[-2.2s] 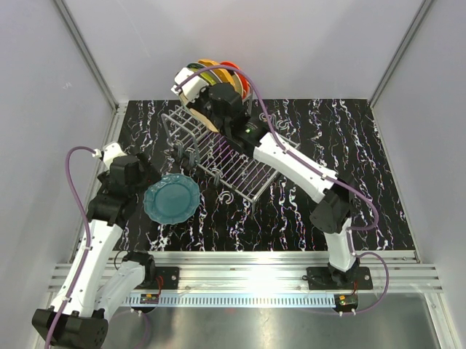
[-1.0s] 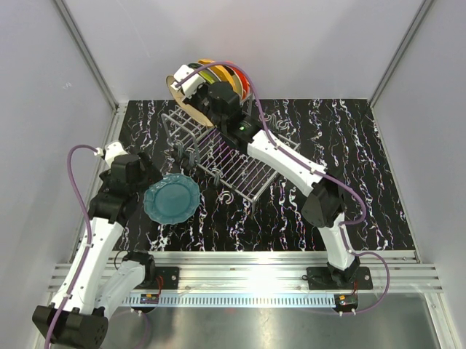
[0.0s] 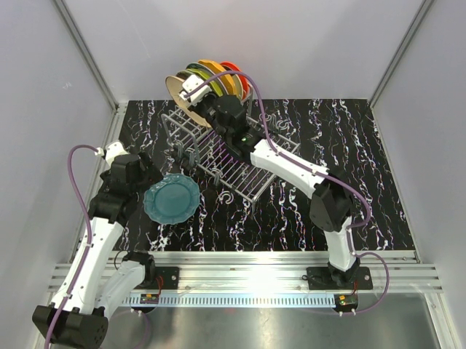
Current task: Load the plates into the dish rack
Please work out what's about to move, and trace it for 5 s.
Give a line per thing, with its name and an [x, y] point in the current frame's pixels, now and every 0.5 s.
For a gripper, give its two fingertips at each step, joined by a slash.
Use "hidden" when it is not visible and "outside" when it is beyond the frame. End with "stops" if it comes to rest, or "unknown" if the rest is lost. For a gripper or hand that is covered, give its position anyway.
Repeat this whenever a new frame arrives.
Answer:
robot's right gripper: [194, 88]/[195, 87] [195, 91]/[196, 90] [194, 90]/[195, 89] [191, 89]/[193, 87] [186, 93]/[192, 88] [188, 92]/[191, 89] [191, 90]/[193, 88] [195, 92]/[197, 90] [199, 95]/[201, 93] [201, 98]/[204, 96] [205, 99]/[207, 98]

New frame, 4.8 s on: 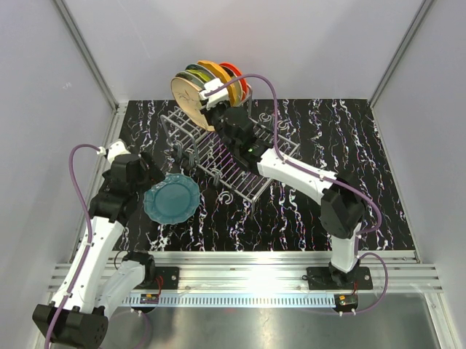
beige patterned plate: [194, 104] [191, 104] [185, 106] [184, 105] [185, 105] stops
robot's right gripper: [204, 99]/[206, 98] [198, 99]/[203, 96] [189, 114]/[198, 107] [186, 108]/[196, 101] [188, 97]/[194, 93] [192, 97]/[201, 91] [194, 95]/[204, 89] [195, 95]/[203, 89] [195, 95]/[203, 90] [192, 95]/[205, 87] [193, 92]/[206, 83]

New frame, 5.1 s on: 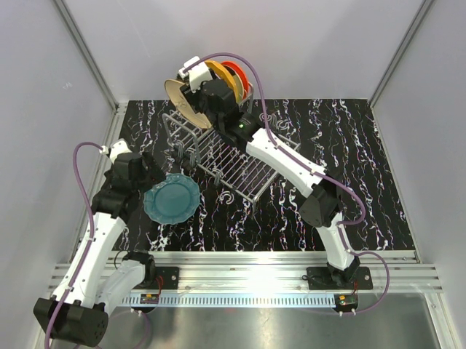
robot's right gripper: [193, 92]/[206, 84] [194, 92]/[207, 84] [193, 97]/[207, 87] [194, 94]/[211, 82] [204, 130]/[220, 120] [208, 199]/[222, 193] [197, 205]/[213, 204] [191, 204]/[207, 207] [190, 204]/[205, 209] [184, 201]/[196, 207] [192, 203]/[193, 204]

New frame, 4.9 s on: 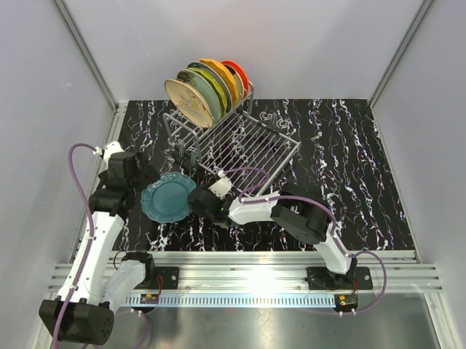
teal scalloped plate: [169, 197] [178, 203] [187, 208] [192, 212] [190, 213] [188, 215] [186, 216] [185, 215] [184, 214] stops
robot's left gripper: [128, 186]/[152, 171] [129, 186]/[153, 172] [140, 192]/[150, 187] [155, 201]/[162, 196] [159, 208]/[168, 200] [160, 205]/[169, 197] [161, 204]/[169, 196] [162, 204]/[169, 196] [161, 205]/[169, 197] [161, 206]/[169, 198] [161, 210]/[175, 197]
robot's right gripper: [192, 203]/[193, 204] [198, 207]/[200, 208] [211, 212]/[212, 212] [214, 214]/[215, 214] [212, 214]/[213, 215] [211, 217]/[213, 219] [206, 219]/[211, 221] [204, 219]/[211, 222] [195, 213]/[203, 216] [197, 209]/[203, 211] [197, 204]/[200, 205]

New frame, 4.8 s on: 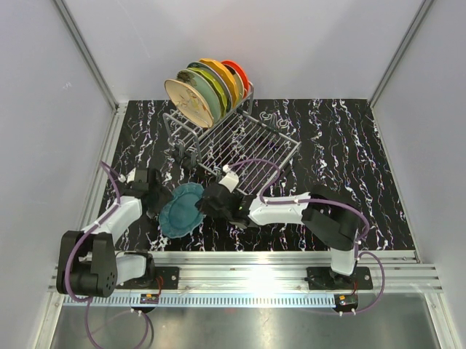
teal scalloped plate: [183, 210] [186, 212] [189, 205] [189, 186] [189, 144] [188, 124] [191, 115] [191, 109] [190, 112] [189, 113] [185, 112]
robot's left gripper: [160, 209]/[171, 199] [151, 188]/[170, 172] [122, 176]/[146, 160] [120, 187]/[143, 170] [118, 186]/[137, 171] [114, 189]/[137, 171] [115, 188]/[138, 172] [115, 188]/[139, 171] [118, 188]/[141, 171] stops
robot's right gripper: [197, 205]/[200, 206] [200, 205]/[203, 206] [201, 195]/[204, 195] [200, 176]/[204, 174] [202, 132]/[206, 130] [197, 112]/[200, 110] [199, 103]/[202, 101] [197, 93]/[200, 91] [193, 97]/[196, 94] [191, 101]/[193, 98] [183, 96]/[185, 94]

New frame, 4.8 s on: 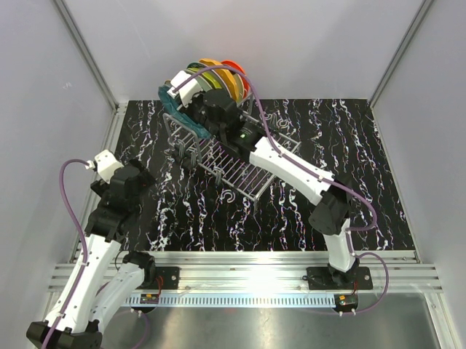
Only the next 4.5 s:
robot's left gripper: [119, 188]/[143, 172] [120, 188]/[145, 172] [121, 187]/[146, 172] [122, 187]/[146, 172] [122, 187]/[147, 172] [122, 187]/[147, 172] [121, 187]/[147, 173] [122, 186]/[149, 174] [128, 181]/[156, 172] [129, 180]/[156, 172]
robot's right gripper: [185, 97]/[187, 95] [183, 96]/[185, 94] [181, 96]/[184, 94] [177, 96]/[183, 90] [175, 96]/[184, 87] [173, 92]/[187, 78] [195, 101]/[218, 83] [265, 151]/[291, 146] [283, 177]/[307, 178] [294, 172]/[318, 179]

